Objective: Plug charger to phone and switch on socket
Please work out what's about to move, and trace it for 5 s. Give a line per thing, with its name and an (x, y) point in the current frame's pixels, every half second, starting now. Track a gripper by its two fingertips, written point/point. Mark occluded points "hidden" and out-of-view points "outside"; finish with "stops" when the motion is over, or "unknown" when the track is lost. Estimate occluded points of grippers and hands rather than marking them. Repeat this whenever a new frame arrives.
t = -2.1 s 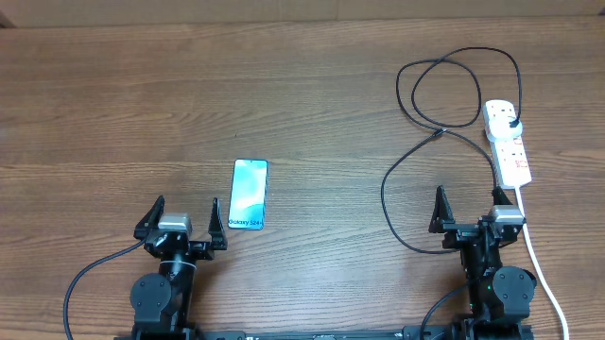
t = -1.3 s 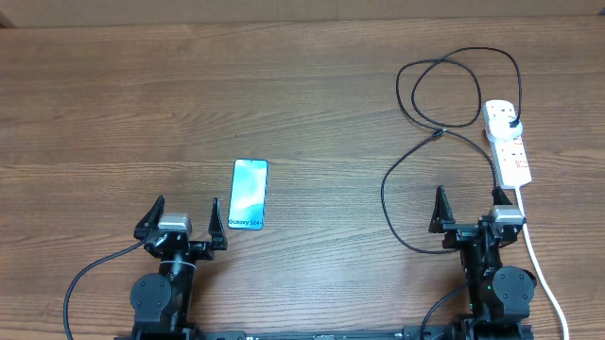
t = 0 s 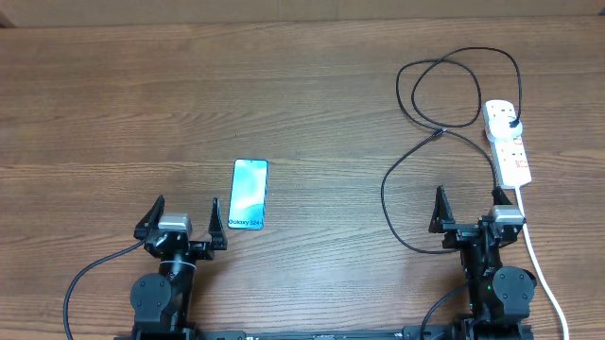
robot's left gripper: (164, 199)/(215, 201) (163, 199)/(215, 201) (163, 199)/(215, 201) (162, 199)/(214, 201) (167, 200)/(215, 199) (165, 191)/(215, 191) (185, 165)/(234, 166) (190, 197)/(237, 188) (202, 209)/(248, 199) (222, 199)/(267, 200) (224, 190)/(268, 189)

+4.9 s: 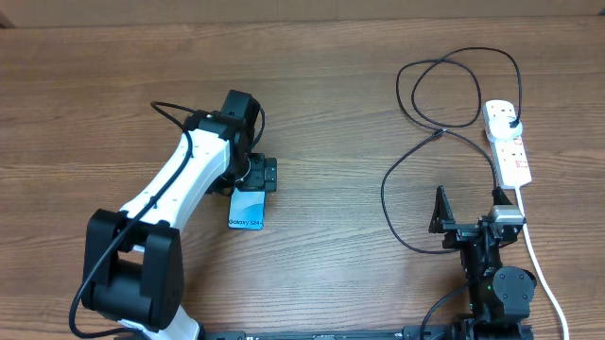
blue-screen Galaxy phone: (248, 194) (248, 194) (248, 194) (248, 194) (248, 194) (248, 194) (248, 194) (257, 194) (282, 198) (305, 193) (326, 183)
robot's left gripper: (224, 188)/(268, 187) (226, 203)/(269, 201) (228, 200)/(270, 200) (230, 197)/(267, 199) (229, 195)/(268, 197) (235, 194)/(264, 196) (236, 195)/(266, 196) (248, 197)/(277, 195) (274, 203)/(301, 197) (301, 201)/(322, 192) (329, 185)/(337, 174)

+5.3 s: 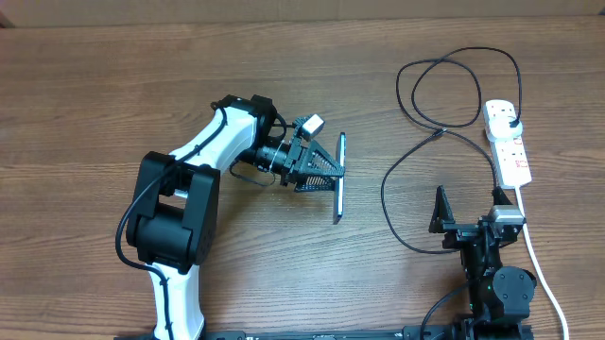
robot's left gripper: (338, 184)/(344, 172) (339, 182)/(345, 166) (333, 181)/(339, 157) stops
robot's right gripper: (442, 188)/(494, 188) (442, 188)/(494, 188) (442, 188)/(494, 188) (442, 188)/(494, 188) (442, 188)/(494, 188) (442, 188)/(494, 188) (442, 188)/(494, 188) (437, 188)/(483, 189) (402, 210)/(423, 198) (404, 224)/(433, 217) (388, 218)/(416, 216)

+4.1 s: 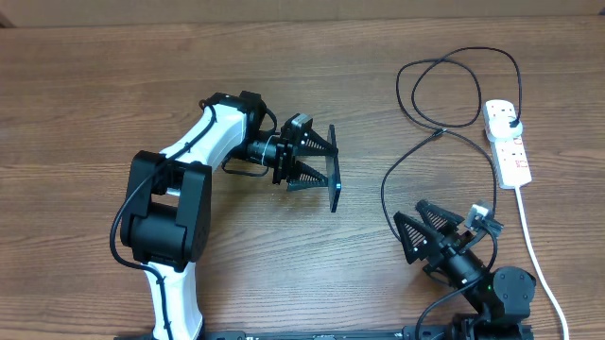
robot's right gripper: (397, 214)/(419, 202) (405, 225)/(434, 220) (379, 219)/(407, 214) (334, 234)/(369, 222) (313, 220)/(356, 206) (306, 210)/(349, 198) (315, 185)/(362, 176) (318, 179)/(358, 173) (311, 186)/(343, 179) (321, 181)/(341, 178) (327, 179)/(336, 178)

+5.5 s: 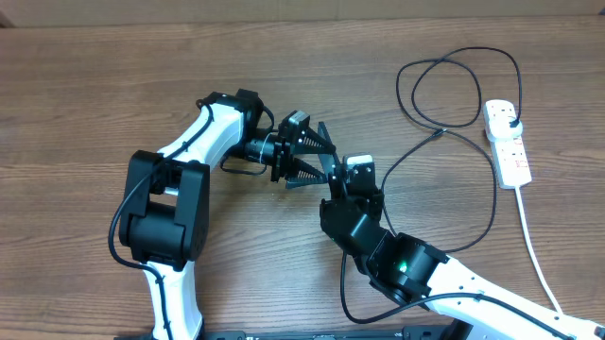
blue-screen Galaxy phone: (330, 165) (325, 171) (364, 185) (362, 191) (351, 195) (339, 199) (333, 201) (318, 209) (300, 224) (292, 228) (290, 222)
robot's left gripper: (329, 176)/(335, 151) (323, 177)/(331, 143) (292, 187)/(302, 157) (278, 191)/(294, 186) (205, 232)/(252, 242) (198, 236)/(241, 228) (265, 244)/(280, 216) (273, 249)/(279, 208) (276, 238)/(276, 203) (276, 229)/(276, 202) (284, 222)/(285, 199)
robot's right gripper: (335, 177)/(336, 177) (331, 180)/(331, 180) (363, 196)/(363, 196) (397, 213)/(397, 213) (376, 202)/(376, 202) (341, 209)/(341, 209) (340, 208)/(340, 208) (321, 216)/(321, 216) (303, 227)/(304, 228) (294, 235)/(294, 236) (290, 234)/(290, 234)

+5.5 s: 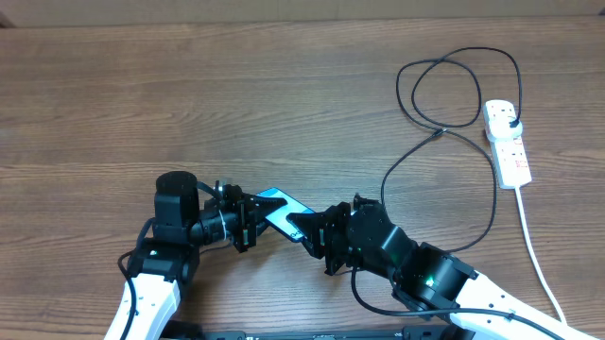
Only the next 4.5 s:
blue-screen Galaxy phone: (287, 215) (286, 223) (284, 232) stops
robot's left gripper: (284, 205)/(284, 204) (282, 204)/(283, 203) (275, 222)/(275, 221) stops
robot's right gripper: (291, 223)/(291, 223) (291, 223)/(299, 252) (332, 214)/(350, 250) (396, 171)/(411, 197) (421, 138)/(432, 163) (411, 139)/(423, 160) (414, 138)/(422, 152) (416, 142)/(420, 148) (417, 146)/(418, 149) (400, 159)/(400, 159)

